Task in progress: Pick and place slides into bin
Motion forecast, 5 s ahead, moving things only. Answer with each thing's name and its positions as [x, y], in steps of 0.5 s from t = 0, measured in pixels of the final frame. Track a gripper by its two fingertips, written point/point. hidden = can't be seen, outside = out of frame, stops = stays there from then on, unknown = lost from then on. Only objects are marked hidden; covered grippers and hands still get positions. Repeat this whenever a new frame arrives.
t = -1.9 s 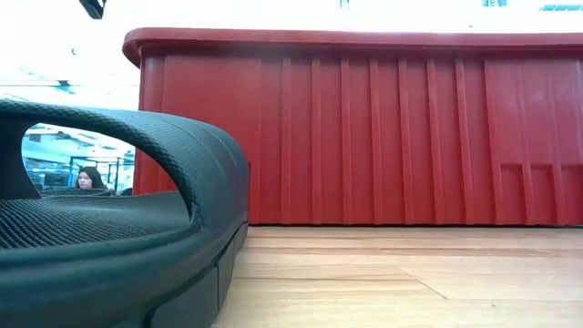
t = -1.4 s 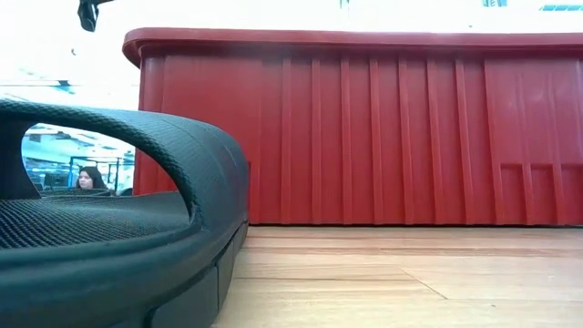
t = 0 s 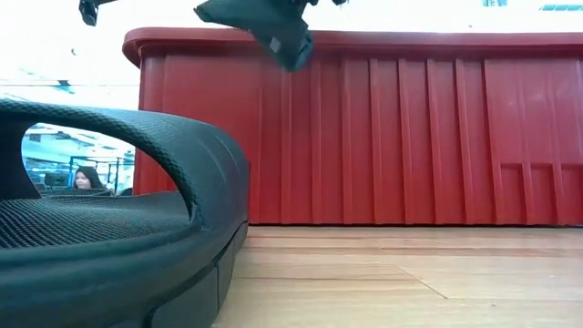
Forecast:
black slide sandal: [109, 217] [109, 217] [109, 217] [109, 217] [109, 217] [110, 217] [113, 217] [121, 215] [135, 189] [146, 168] hidden
right gripper: [173, 0]/[195, 10] [149, 0]/[177, 36] [126, 7]/[159, 69] [112, 43]/[148, 115] [110, 68]/[151, 125] [112, 70]/[153, 126] [110, 80]/[162, 136] [89, 92]/[170, 141] [90, 54]/[179, 118] [91, 23]/[187, 100] outside

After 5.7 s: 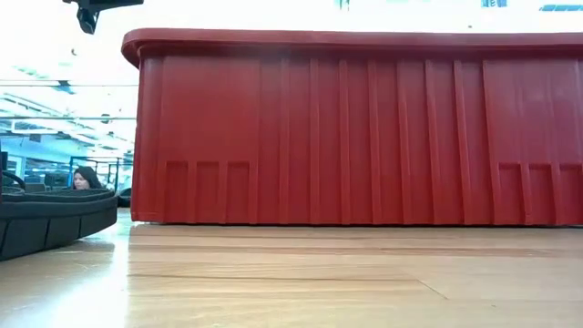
black slide sandal: hidden hidden [423, 31] [435, 54] hidden hidden hidden hidden hidden hidden hidden
left gripper: [143, 1]/[137, 0] [143, 4]/[137, 2] [143, 7]/[138, 4] [142, 12]/[137, 10] [138, 17]/[134, 15] stops
right gripper: outside outside [432, 14]/[419, 18] [444, 37]/[431, 39] [464, 67]/[452, 67] [444, 100]/[433, 100] [420, 128]/[410, 128] [404, 150]/[394, 150] [402, 169]/[388, 169] [410, 171]/[378, 169] [414, 141]/[383, 141]

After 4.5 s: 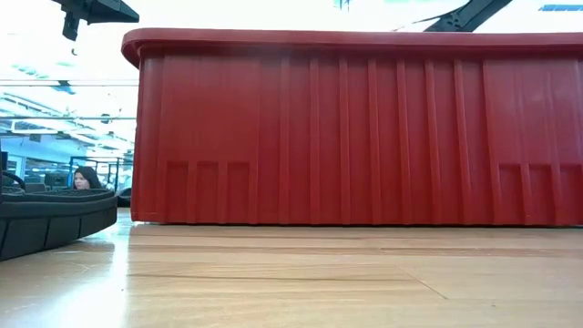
left gripper: [138, 18]/[134, 16] [138, 18]/[134, 16] [157, 0]/[152, 0] outside [353, 9]/[346, 6] [391, 28]/[382, 30] [366, 62]/[359, 63] [352, 12]/[346, 14] [345, 1]/[340, 2] stops
right gripper: [410, 171]/[378, 169] [414, 141]/[383, 141] [432, 56]/[412, 55] [426, 5]/[410, 0] outside outside [453, 44]/[445, 44] [441, 87]/[431, 87] [446, 114]/[436, 114] [443, 139]/[433, 139] [438, 142]/[428, 142]

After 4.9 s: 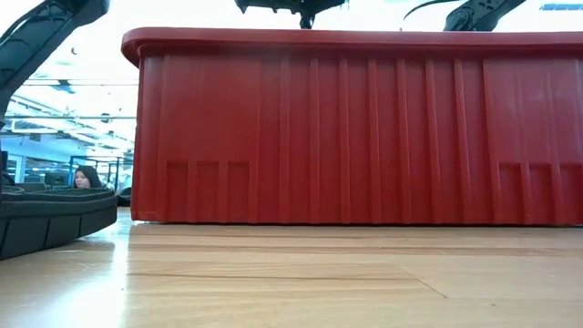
left gripper: [345, 1]/[340, 2] [345, 1]/[340, 2] [345, 1]/[340, 2] [344, 3]/[340, 4] [344, 2]/[339, 3] [343, 1]/[339, 2] outside outside outside [272, 30]/[266, 31] [266, 22]/[261, 23]
right gripper: [437, 149]/[427, 149] [443, 116]/[433, 116] [437, 126]/[427, 126] [426, 146]/[416, 146] [438, 118]/[428, 118] [445, 102]/[435, 102] outside outside outside [498, 100]/[488, 100] [501, 104]/[491, 104]

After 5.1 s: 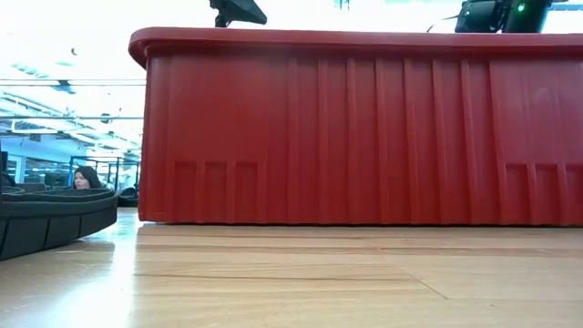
red plastic bin: [371, 128] [342, 127] [333, 126] [333, 126] [332, 126] [332, 126] [332, 126] [332, 126] [323, 127] [308, 128] [304, 128]
left gripper: [265, 20]/[261, 21] [262, 31]/[256, 32] [258, 32]/[251, 33] [233, 36]/[240, 36] [207, 40]/[228, 39] [223, 18]/[241, 11] outside outside outside [137, 43]/[159, 34] [172, 35]/[181, 27]
right gripper: [501, 105]/[491, 105] [488, 100]/[478, 100] [485, 98]/[475, 98] [474, 79]/[465, 79] [463, 60]/[455, 60] [435, 10]/[442, 8] outside outside outside outside outside

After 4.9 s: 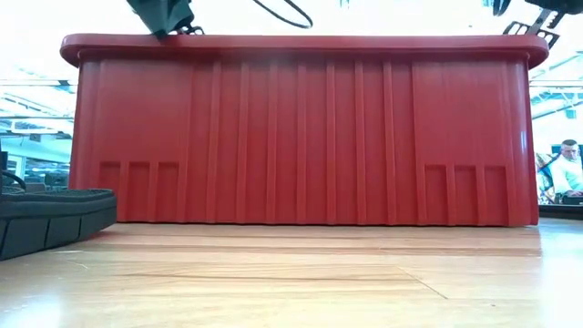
red plastic bin: [304, 128] [304, 128] [304, 128] [304, 128] [306, 128] [312, 128] stops
left gripper: [162, 37]/[175, 28] [213, 25]/[208, 20] [140, 59]/[148, 59] [122, 74]/[135, 74] [120, 79]/[133, 79] [123, 77]/[136, 77] [126, 75]/[138, 75] outside outside outside outside
right gripper: outside outside [464, 31]/[470, 29] [474, 41]/[480, 40] [475, 43]/[482, 42] [474, 43]/[481, 42] [472, 40]/[478, 39] [462, 24]/[468, 23] [452, 8]/[457, 6] [449, 3]/[455, 1] outside

